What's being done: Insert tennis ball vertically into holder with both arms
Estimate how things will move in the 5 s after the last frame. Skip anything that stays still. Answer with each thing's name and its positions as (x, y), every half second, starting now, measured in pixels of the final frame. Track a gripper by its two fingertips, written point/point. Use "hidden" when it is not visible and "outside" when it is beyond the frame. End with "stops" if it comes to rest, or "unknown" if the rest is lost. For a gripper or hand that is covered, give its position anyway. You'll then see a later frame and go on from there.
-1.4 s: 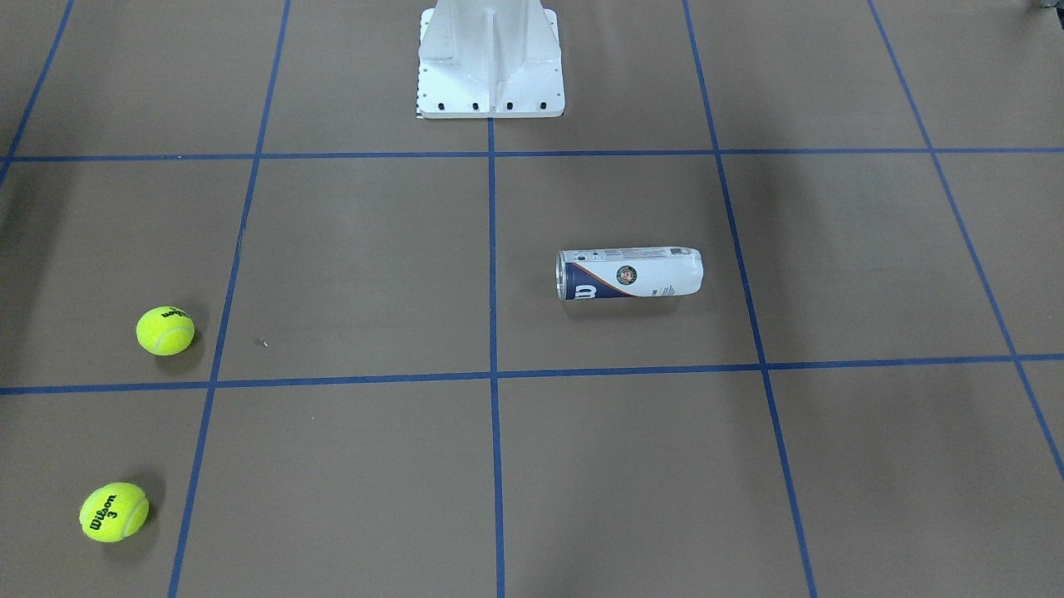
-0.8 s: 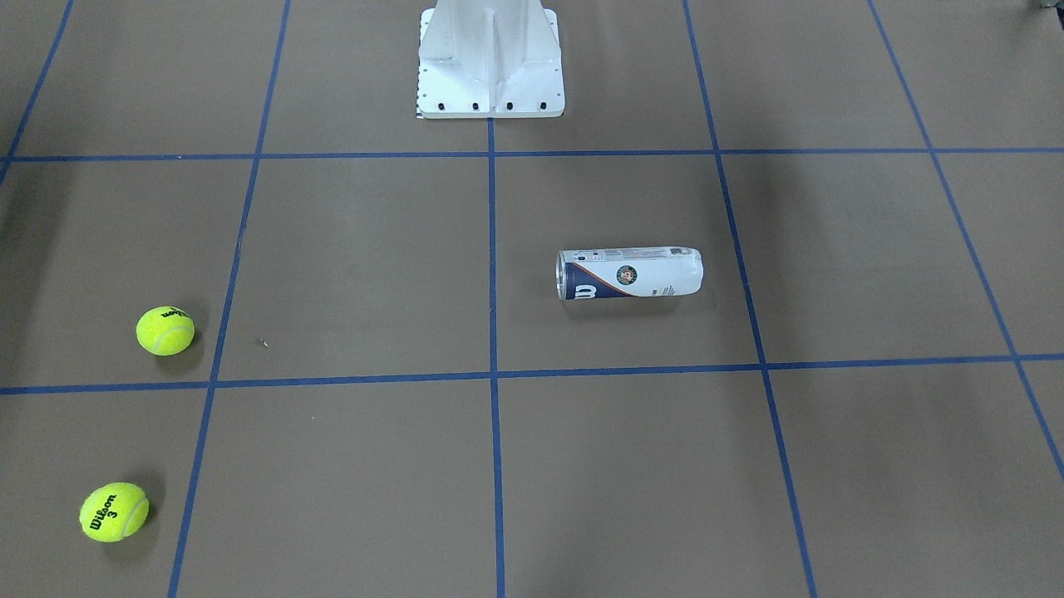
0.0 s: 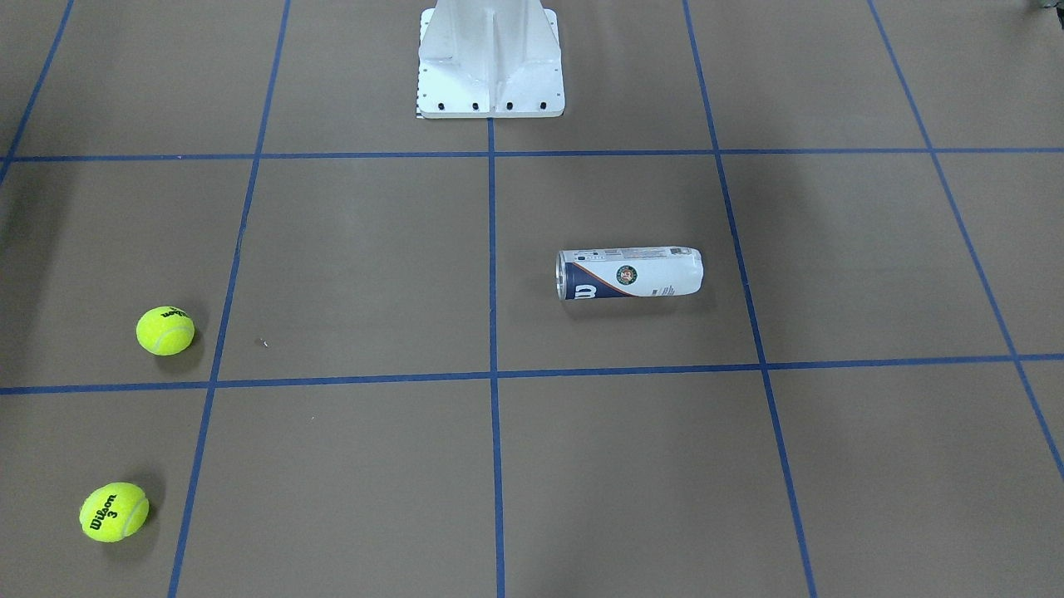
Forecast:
robot's left gripper: outside outside/(985, 243) (776, 268)/(726, 214) (639, 255)/(607, 199) (599, 266)/(576, 208) (585, 268)/(565, 211) (576, 273)/(560, 219) (572, 280)/(559, 228) (571, 289)/(559, 237) stops

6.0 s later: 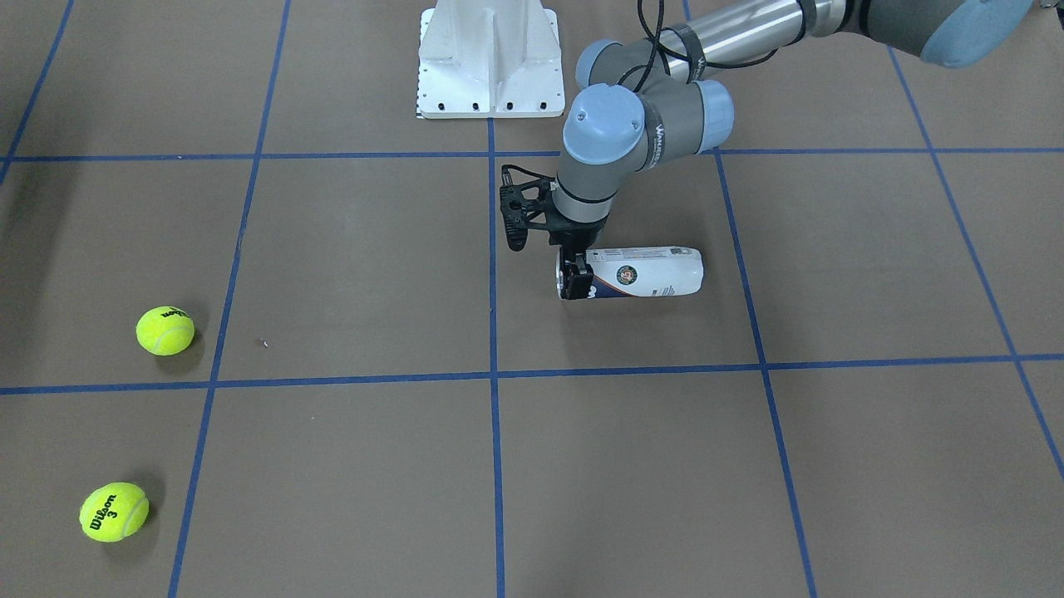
white tennis ball can: (628, 272) (628, 272) (628, 271) (627, 271) (626, 271) (611, 264) (581, 241) (537, 222) (491, 203) (505, 215) (521, 229)
robot's left gripper: (567, 295)/(557, 246) (568, 296)/(558, 248) (568, 297)/(558, 249) (566, 296)/(555, 248) (561, 293)/(552, 251) (545, 291)/(538, 251) (514, 261)/(505, 220) (460, 225)/(438, 179) (464, 210)/(432, 159) (508, 214)/(474, 162) (536, 233)/(504, 179)

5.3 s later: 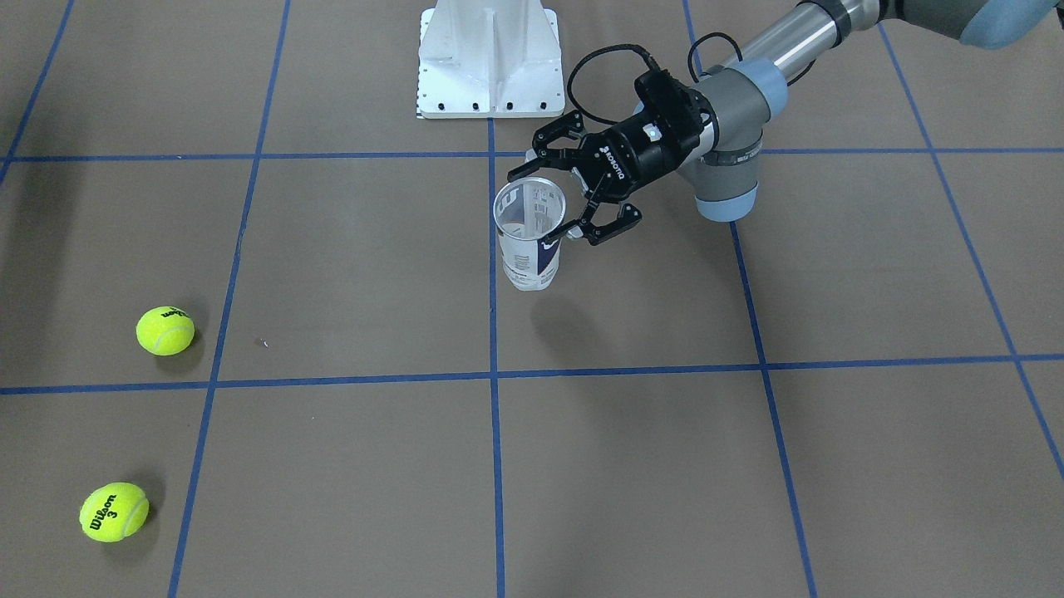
robot's left gripper: (543, 235)/(511, 180) (554, 251)/(524, 198) (555, 256)/(525, 204) (555, 257)/(526, 205) (548, 248)/(520, 198) (549, 244)/(521, 194) (550, 243)/(522, 193) (554, 245)/(522, 190) (555, 245)/(521, 186) (557, 237)/(522, 175) (593, 230)/(558, 168)

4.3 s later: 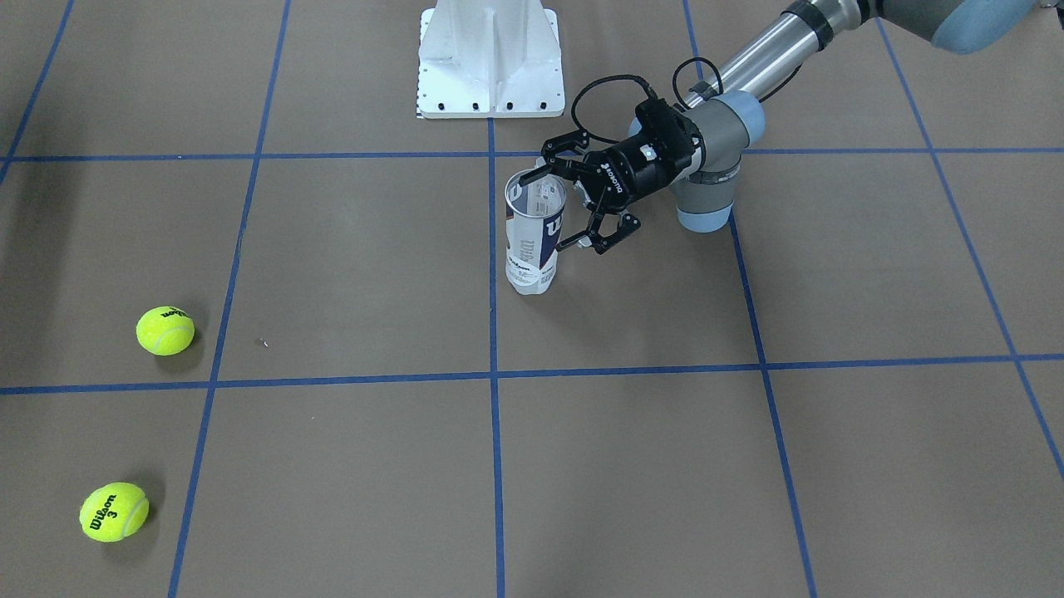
robot's left gripper: (555, 243)/(521, 183) (568, 230)/(533, 167) (625, 231)/(591, 170) (632, 242)/(601, 184) (627, 247)/(598, 190) (618, 250)/(592, 195) stops
robot's right gripper: outside outside outside outside outside outside (68, 298)/outside (155, 309)/(87, 320) (178, 308)/(112, 320) (186, 318)/(120, 329) (189, 326)/(123, 338)

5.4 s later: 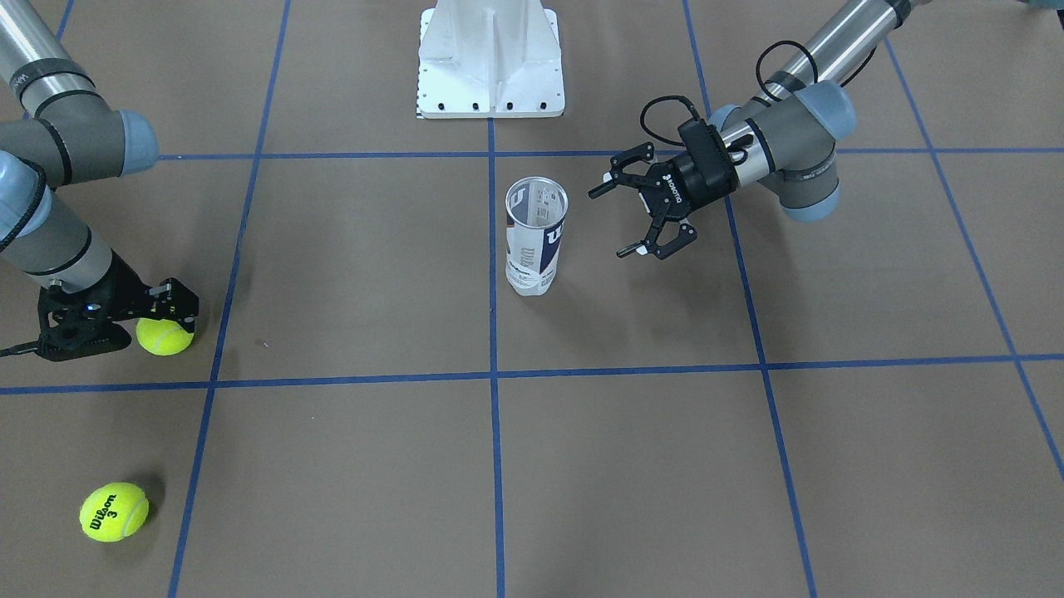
yellow tennis ball: (165, 331) (165, 331) (165, 331) (164, 331) (160, 331) (148, 334) (140, 335) (143, 332) stops
robot's left gripper: (615, 253)/(590, 199) (617, 255)/(591, 201) (617, 256)/(592, 202) (618, 256)/(593, 202) (618, 255)/(592, 202) (616, 260)/(591, 207) (598, 258)/(576, 206) (578, 261)/(557, 211) (575, 268)/(552, 218) (569, 271)/(545, 220) (558, 274)/(535, 223)
robot's right gripper: (191, 330)/(126, 343) (197, 336)/(132, 348) (199, 333)/(135, 346) (197, 334)/(139, 345) (195, 333)/(150, 344) (170, 339)/(123, 352) (169, 335)/(121, 351) (173, 334)/(125, 350) stops

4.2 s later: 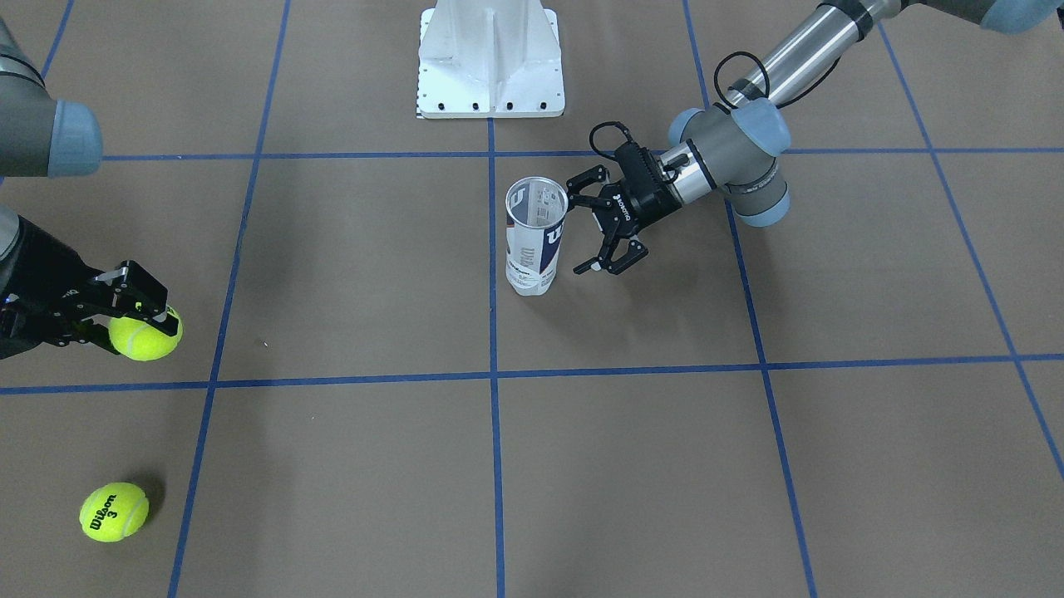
yellow tennis ball: (145, 331) (145, 328) (146, 326) (147, 324) (147, 323) (149, 321) (151, 316) (153, 311) (159, 302) (178, 281) (284, 239)
robot's left gripper: (573, 270)/(551, 220) (566, 271)/(543, 221) (555, 278)/(532, 228) (550, 283)/(525, 233) (544, 280)/(521, 230) (537, 277)/(515, 227) (534, 278)/(511, 228) (535, 280)/(511, 231) stops
robot's right gripper: (174, 332)/(126, 348) (176, 326)/(128, 344) (175, 326)/(127, 343) (175, 325)/(127, 343) (176, 324)/(128, 342) (177, 323)/(129, 341) (179, 319)/(131, 338) (181, 311)/(133, 330) (184, 304)/(136, 325) (202, 283)/(155, 306) (307, 234)/(261, 258)

